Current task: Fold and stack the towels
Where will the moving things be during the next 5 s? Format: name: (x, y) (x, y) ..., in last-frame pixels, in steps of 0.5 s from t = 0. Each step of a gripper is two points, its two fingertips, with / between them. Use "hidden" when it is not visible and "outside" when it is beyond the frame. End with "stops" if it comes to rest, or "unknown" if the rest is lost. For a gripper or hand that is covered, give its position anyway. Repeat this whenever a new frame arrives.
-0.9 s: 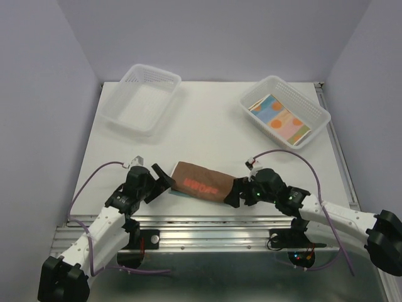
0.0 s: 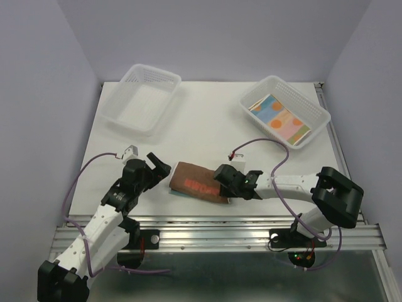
folded brown towel with red lettering: (201, 183) (225, 171) (256, 151) (266, 152) (286, 149) (295, 146) (295, 135) (291, 127) (285, 123) (281, 119) (281, 117)
robot's left gripper: (154, 177)/(169, 167) (154, 177)/(169, 166) (154, 177)/(169, 167) (154, 176)/(169, 166) (154, 173)/(170, 164) (148, 166)/(164, 158) stops
robot's right gripper: (222, 190)/(229, 191) (250, 179)/(250, 179) (273, 154)/(273, 154) (288, 141)/(288, 141) (305, 122)/(305, 122) (315, 117)/(315, 117) (299, 107)/(299, 107) (286, 105)/(286, 105) (277, 105)/(277, 105) (274, 104)/(274, 98) (275, 89)/(288, 71)

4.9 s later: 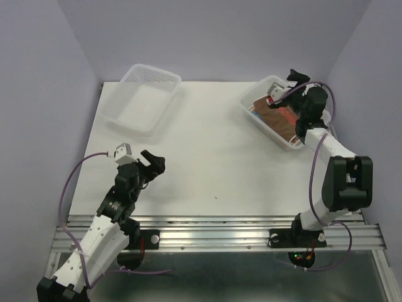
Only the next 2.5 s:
robot's left gripper: (147, 166)/(163, 158) (141, 161)/(156, 149) (145, 156)/(160, 144) (145, 157)/(160, 144) (145, 156)/(160, 144) (140, 155)/(155, 142)
robot's right gripper: (275, 89)/(288, 71) (302, 75)/(326, 79) (295, 120)/(313, 131) (281, 121)/(299, 131) (283, 123)/(301, 132) (302, 106)/(322, 117)

